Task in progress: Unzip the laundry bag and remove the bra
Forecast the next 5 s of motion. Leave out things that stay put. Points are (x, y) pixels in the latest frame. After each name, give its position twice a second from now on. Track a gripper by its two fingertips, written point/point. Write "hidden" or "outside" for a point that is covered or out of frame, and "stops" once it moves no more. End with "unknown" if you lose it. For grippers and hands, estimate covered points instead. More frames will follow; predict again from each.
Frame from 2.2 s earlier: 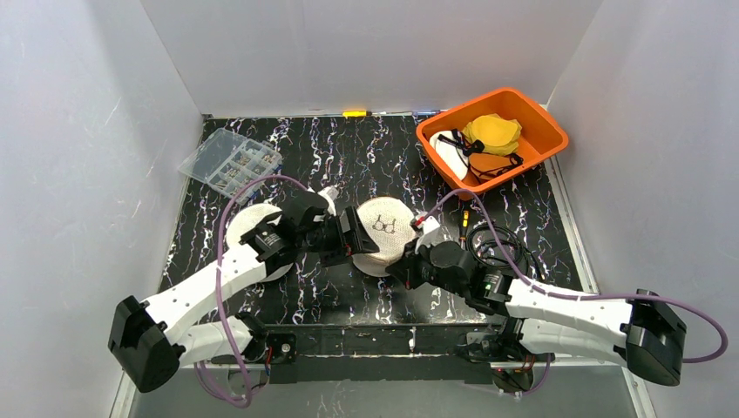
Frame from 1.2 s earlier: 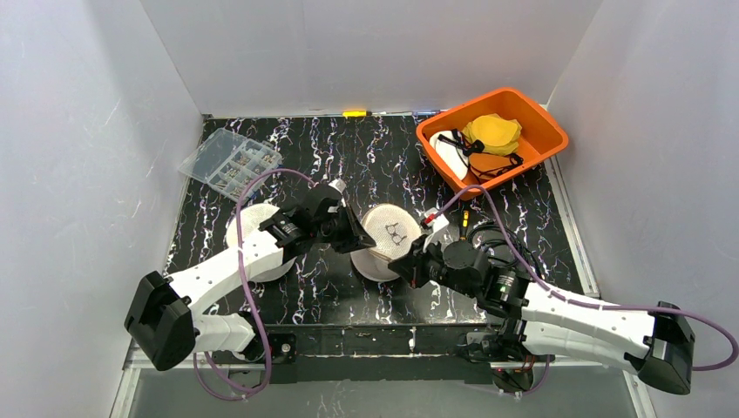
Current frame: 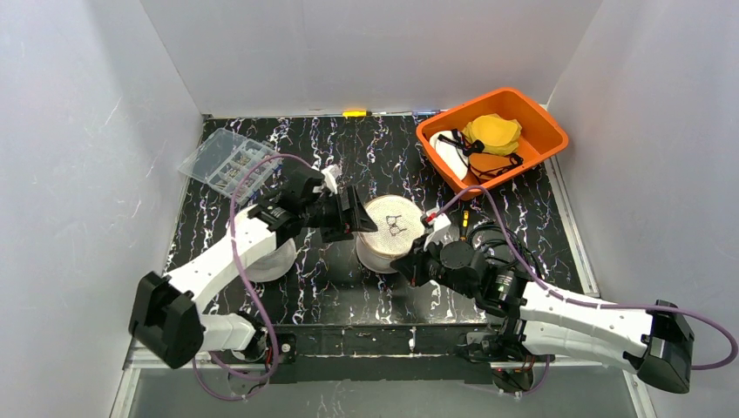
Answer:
white mesh laundry bag: (389, 233) (387, 235) (386, 239) (388, 242) (387, 243) (386, 245) (382, 247) (387, 246) (390, 245) (386, 238) (369, 225)
robot's left gripper: (354, 236)/(377, 228) (343, 256)/(367, 242) (366, 245)/(378, 237) (374, 237)/(376, 236) (371, 232)/(373, 231) (354, 248)/(377, 234) (356, 257)/(378, 241) (366, 250)/(377, 243) (372, 243)/(373, 242) (368, 235)/(370, 234) (356, 222)/(357, 221)
robot's right gripper: (392, 262)/(392, 262) (376, 261)/(376, 261) (374, 259)/(374, 259) (387, 256)/(387, 256) (412, 253)/(412, 253) (404, 255)/(404, 255) (382, 255)/(382, 255) (388, 255)/(388, 255) (395, 258)/(395, 258) (385, 258)/(406, 253) (393, 238)/(408, 247)

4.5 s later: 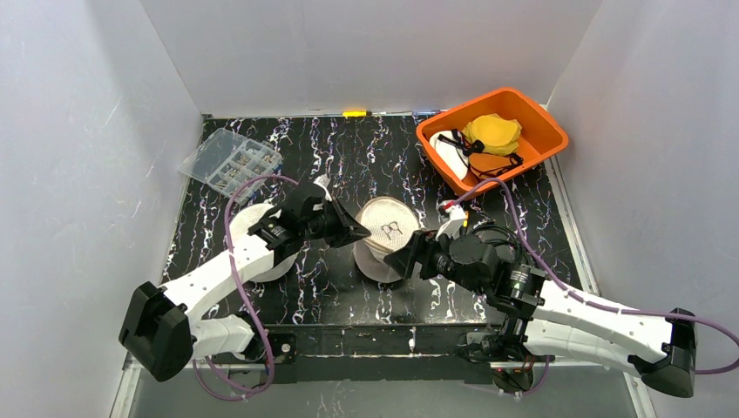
white mesh laundry bag: (386, 238) (367, 224) (365, 223) (363, 223) (370, 217) (370, 245) (370, 251) (370, 248) stops
robot's left gripper: (368, 233)/(369, 232) (355, 222)/(356, 221) (352, 222)/(353, 221) (348, 229)/(352, 226) (301, 223)/(331, 218) (305, 233)/(336, 231) (315, 248)/(343, 244) (316, 246)/(344, 241) (336, 239)/(352, 232) (346, 231)/(351, 229) (345, 222)/(347, 222)
robot's right gripper: (386, 256)/(407, 252) (392, 236)/(407, 246) (388, 225)/(398, 240) (381, 228)/(381, 228) (378, 201)/(378, 201) (385, 236)/(385, 236) (398, 242)/(403, 240) (403, 229)/(423, 221) (398, 247)/(414, 239) (401, 246)/(416, 239) (410, 238)/(429, 231)

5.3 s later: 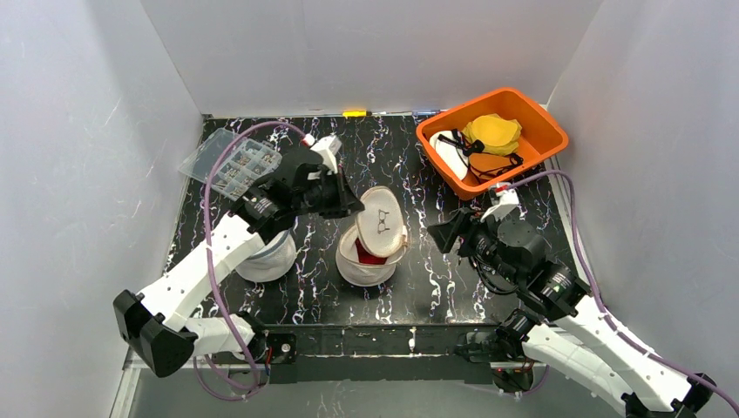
white mesh laundry bag: (372, 239) (376, 247) (382, 261) (396, 272) (398, 274) (398, 274) (392, 260) (387, 255) (385, 254) (383, 241) (382, 213)
dark red bra: (372, 251) (373, 251) hidden (378, 252) (378, 252) (378, 252) (369, 248) (365, 245) (363, 244) (366, 235) (376, 211)
robot's left gripper: (363, 207)/(364, 207) (386, 224)/(388, 225) (404, 248)/(428, 271) (351, 217)/(385, 232) (347, 231)/(375, 239) (356, 237)/(358, 238) (349, 235)/(351, 234) (345, 239)/(346, 238) (341, 237)/(343, 237) (338, 239)/(340, 239) (344, 220)/(345, 220)
robot's right gripper: (429, 227)/(451, 225) (454, 224)/(478, 230) (464, 224)/(489, 232) (446, 229)/(471, 232) (419, 259)/(439, 260) (409, 263)/(426, 265) (407, 266)/(424, 270) (395, 264)/(414, 264) (388, 249)/(407, 249) (385, 250)/(389, 251) (396, 200)/(396, 200)

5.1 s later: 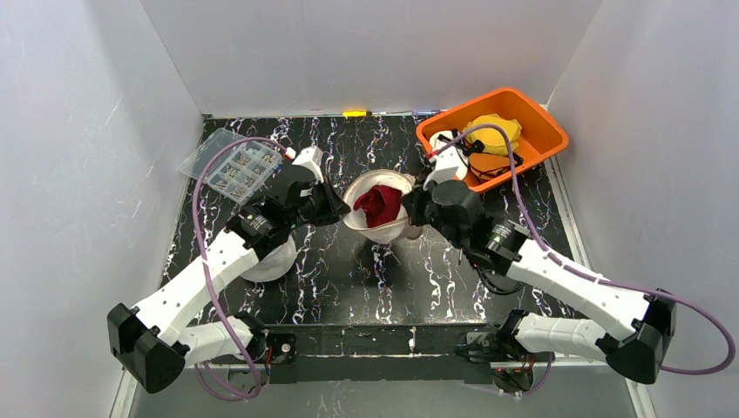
white mesh laundry bag: (382, 207) (389, 247) (395, 243) (401, 241) (401, 241) (400, 242) (399, 242) (397, 243) (394, 245) stops
dark red bra: (379, 206) (386, 243) (381, 240) (378, 244) (378, 248) stops
robot's left gripper: (348, 209)/(350, 208) (342, 234)/(343, 233) (349, 238)/(353, 238) (350, 243)/(357, 242) (356, 248)/(357, 248) (356, 249)/(357, 249) (357, 249)/(358, 249) (358, 248)/(360, 248) (358, 248)/(360, 248) (355, 249)/(357, 249) (357, 241)/(358, 241)
robot's right gripper: (403, 198)/(403, 198) (420, 247)/(420, 247) (403, 234)/(417, 229) (382, 263)/(392, 256) (389, 265)/(408, 253) (383, 237)/(406, 231) (378, 239)/(400, 233) (381, 244)/(402, 238) (390, 246)/(393, 245) (392, 235)/(392, 235) (383, 241)/(383, 241)

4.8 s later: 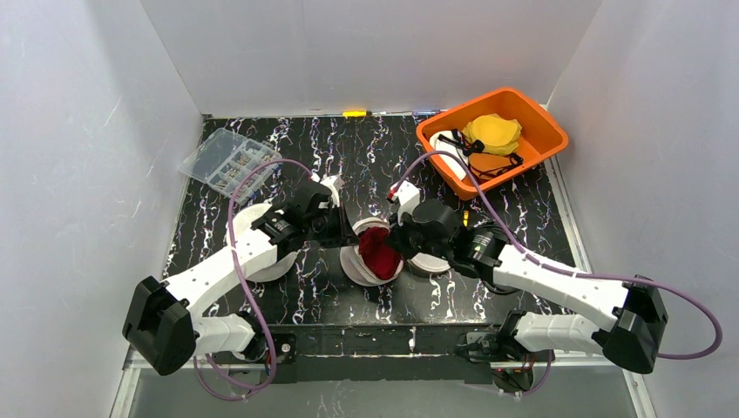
dark red bra: (379, 252) (380, 248) (380, 224) (389, 209) (398, 194) (428, 168) (474, 134) (500, 114) (492, 120) (495, 125) (497, 128)
robot's left gripper: (357, 241)/(359, 241) (356, 242)/(358, 242) (355, 242)/(357, 242) (351, 243)/(355, 243) (336, 238)/(358, 237) (314, 225)/(344, 225) (313, 243)/(341, 238) stops
robot's right gripper: (385, 240)/(385, 240) (381, 235)/(381, 235) (392, 205)/(392, 205) (412, 182)/(412, 182) (411, 182)/(411, 182) (467, 120)/(467, 120) (510, 102)/(510, 102) (519, 115)/(519, 115) (512, 118)/(512, 118) (511, 119)/(525, 132) (518, 96)/(530, 107)

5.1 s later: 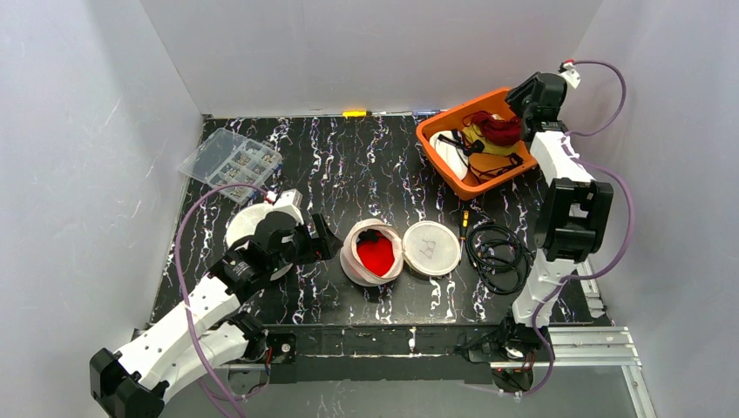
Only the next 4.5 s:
robot's left gripper: (315, 246)/(341, 242) (316, 246)/(341, 242) (314, 246)/(340, 241) (316, 233)/(344, 230) (338, 240)/(363, 241) (348, 250)/(362, 250) (353, 244)/(355, 244) (353, 254)/(354, 254) (355, 254)/(357, 254) (355, 259)/(357, 259)
robot's right gripper: (511, 93)/(518, 100) (496, 139)/(503, 145) (488, 109)/(501, 122) (384, 156)/(400, 155) (394, 239)/(411, 236) (399, 248)/(408, 246) (405, 238)/(405, 238) (416, 248)/(416, 248) (391, 244)/(399, 240) (379, 283)/(384, 278)

